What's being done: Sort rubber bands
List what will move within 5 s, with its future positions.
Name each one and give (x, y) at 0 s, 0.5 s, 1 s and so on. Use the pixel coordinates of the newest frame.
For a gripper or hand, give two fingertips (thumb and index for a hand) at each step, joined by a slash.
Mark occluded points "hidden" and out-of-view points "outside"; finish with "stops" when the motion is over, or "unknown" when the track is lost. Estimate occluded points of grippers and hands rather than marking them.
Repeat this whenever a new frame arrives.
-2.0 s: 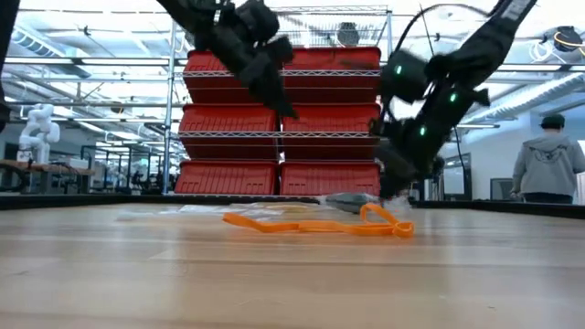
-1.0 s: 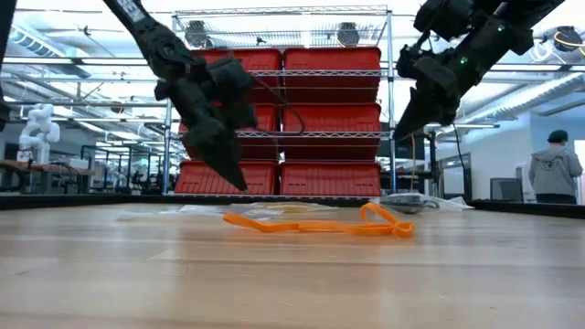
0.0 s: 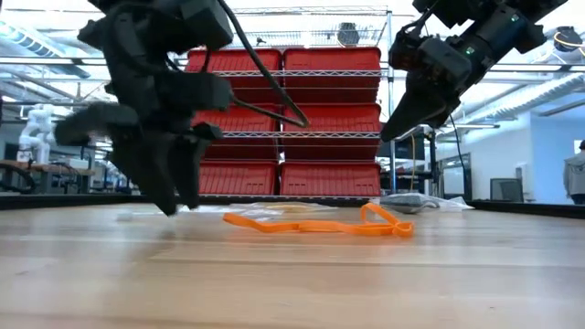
clear zip bag with white label: (199, 213) (206, 206) (274, 166) (320, 140) (334, 133) (336, 143) (336, 141) (344, 115) (339, 86) (339, 70) (342, 62)
robot's left gripper: (188, 205)/(167, 211) (205, 206)/(202, 208) (246, 140)/(246, 140) (292, 111)/(292, 111) (300, 109)/(300, 109) (304, 114)/(304, 114) (301, 116)/(301, 116) (294, 95)/(291, 90) (279, 84)/(277, 80) (284, 68)/(281, 65) (287, 65)/(285, 62)
robot's right gripper: (382, 134)/(382, 139) (382, 134)/(382, 139) (381, 120)/(380, 125) (379, 114)/(377, 119) (342, 69)/(343, 78) (318, 91)/(322, 99) (314, 99)/(314, 99) (333, 72)/(333, 72) (329, 33)/(329, 33) (329, 16)/(329, 16) (328, 14)/(328, 14)

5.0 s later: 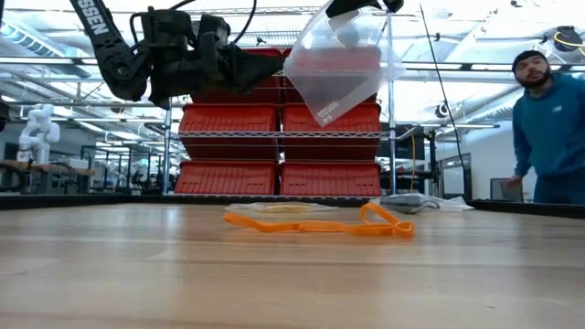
clear zip bag with white label: (342, 62) (341, 59) (330, 49) (327, 46) (327, 48) (327, 48) (329, 47) (330, 47) (329, 47) (326, 60) (325, 84)
hand on the left: (513, 186)/(507, 188) (504, 181)/(498, 183) (506, 186)/(501, 192) (492, 185)/(487, 192) (499, 181)/(494, 190) (502, 182)/(499, 190) (495, 180)/(490, 187) (496, 182)/(492, 189) (488, 185)/(483, 192) stops
hand on the right: outside outside (559, 36)/(557, 26) (549, 26)/(544, 16) (545, 18)/(538, 11) outside outside outside outside outside outside
robot's left gripper: (287, 65)/(285, 62) (286, 64)/(286, 63) (285, 69)/(284, 66) (285, 70)/(284, 66) (281, 47)/(281, 44) (272, 40)/(271, 39) (268, 36)/(267, 35) (275, 36)/(274, 33) (275, 35)/(275, 34) (275, 40)/(275, 40) (278, 62)/(278, 62)
robot's right gripper: (328, 14)/(328, 14) (327, 13)/(327, 13) (325, 0)/(325, 0) outside outside outside outside outside outside (332, 9)/(332, 9) (335, 25)/(340, 27)

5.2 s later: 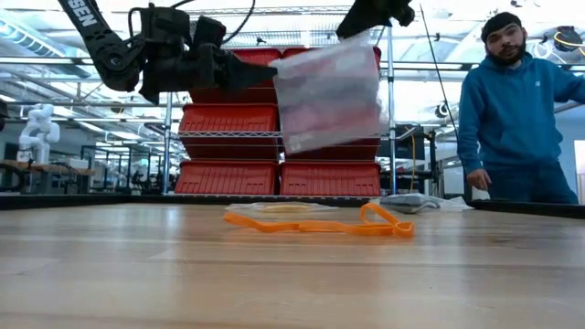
clear zip bag with white label: (325, 95) (324, 122) (321, 129) (318, 136) (320, 132) (314, 142) (311, 148) stops
hand on the right: outside outside outside outside outside outside (531, 38)/(526, 30) (530, 36)/(525, 27) (542, 39)/(539, 30) (554, 44)/(555, 34) outside
robot's left gripper: (278, 70)/(278, 70) (276, 94)/(276, 94) (276, 97)/(276, 97) (275, 99)/(275, 99) (275, 100)/(275, 100) (275, 102)/(275, 102) (275, 104)/(275, 104) (274, 106)/(274, 106) stops
robot's right gripper: (337, 33)/(343, 35) (299, 57)/(304, 62) (274, 78)/(280, 83) (277, 90)/(277, 91) (295, 88)/(295, 89) (335, 102)/(335, 102) (353, 111)/(354, 111) (316, 87)/(317, 88) (315, 111)/(315, 111) (315, 112)/(315, 112) (312, 106)/(312, 106)

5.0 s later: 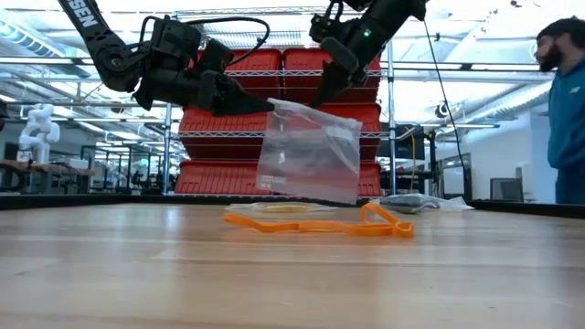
hand on the left: outside outside (503, 186)/(499, 192) (489, 172)/(484, 175) outside outside outside outside outside outside outside
hand on the right: outside outside outside outside (560, 133)/(554, 143) (552, 166)/(552, 174) (540, 185)/(544, 192) (526, 182)/(530, 188) (522, 181)/(526, 186) (516, 184)/(519, 189) (515, 184)/(518, 190)
robot's right gripper: (312, 106)/(312, 106) (311, 103)/(311, 103) (309, 101)/(309, 101) (309, 101)/(309, 101) (307, 105)/(307, 105) (304, 105)/(304, 105) (303, 111)/(303, 111) (311, 106)/(311, 106) (311, 112)/(313, 115) (308, 109)/(310, 113) (307, 122)/(308, 123)

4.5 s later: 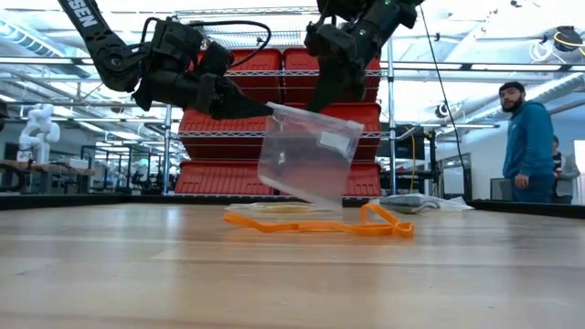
clear zip bag with white label: (308, 155) (310, 147) (311, 139) (311, 136) (312, 139) (313, 142) (311, 145) (306, 148) (299, 151) (286, 151) (290, 152)
hand on the left: outside outside outside outside outside outside (439, 154)/(441, 156) (452, 155)/(456, 158) (469, 156)/(473, 159) (483, 145)/(486, 148) (502, 141)/(505, 145)
hand on the right: (516, 184)/(519, 189) (515, 184)/(518, 190) (514, 184)/(518, 190) (493, 179)/(495, 184) outside outside (455, 154)/(453, 158) (470, 156)/(467, 160) (488, 158)/(484, 161) (499, 147)/(496, 150) (517, 142)/(513, 145)
robot's left gripper: (273, 113)/(273, 113) (272, 113)/(272, 113) (273, 113)/(273, 113) (278, 103)/(276, 101) (277, 102)/(277, 102) (277, 104)/(277, 104) (277, 105)/(277, 105) stops
robot's right gripper: (308, 109)/(310, 113) (307, 122)/(308, 123) (309, 120)/(309, 120) (309, 115)/(309, 115) (311, 95)/(312, 96) (306, 88)/(306, 88) (307, 96)/(307, 96) (307, 102)/(307, 102) (300, 132)/(301, 132) (279, 131)/(283, 134) (280, 157)/(281, 157)

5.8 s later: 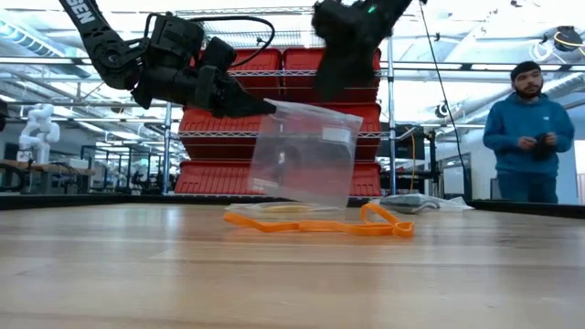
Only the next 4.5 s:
twisted orange rubber band: (386, 219) (387, 221) (380, 206) (363, 194) (355, 217) (355, 216) (346, 185) (315, 99) (303, 108) (293, 116)
orange rubber band: (347, 228) (347, 228) (347, 211) (352, 199) (366, 223) stops
hand on the left: (533, 139)/(536, 143) (537, 123)/(541, 127) (535, 89)/(539, 90) (540, 55)/(544, 53) (544, 36)/(548, 31) (534, 31)/(539, 25) (501, 58)/(503, 55) (475, 65)/(468, 61) (495, 52)/(492, 47) (527, 29)/(537, 19)
hand on the right: (548, 135)/(544, 139) (569, 117)/(565, 120) (579, 85)/(575, 84) (580, 57)/(576, 52) outside (577, 23)/(573, 16) (573, 37)/(570, 30) outside outside outside
robot's right gripper: (308, 92)/(316, 103) (370, 143)/(382, 153) (363, 231)/(373, 228) (350, 139)/(350, 139) (358, 135)/(370, 141) (356, 216)/(367, 210) (352, 202)/(352, 202) (321, 86)/(321, 86) (306, 115)/(306, 115) (296, 115)/(296, 115)

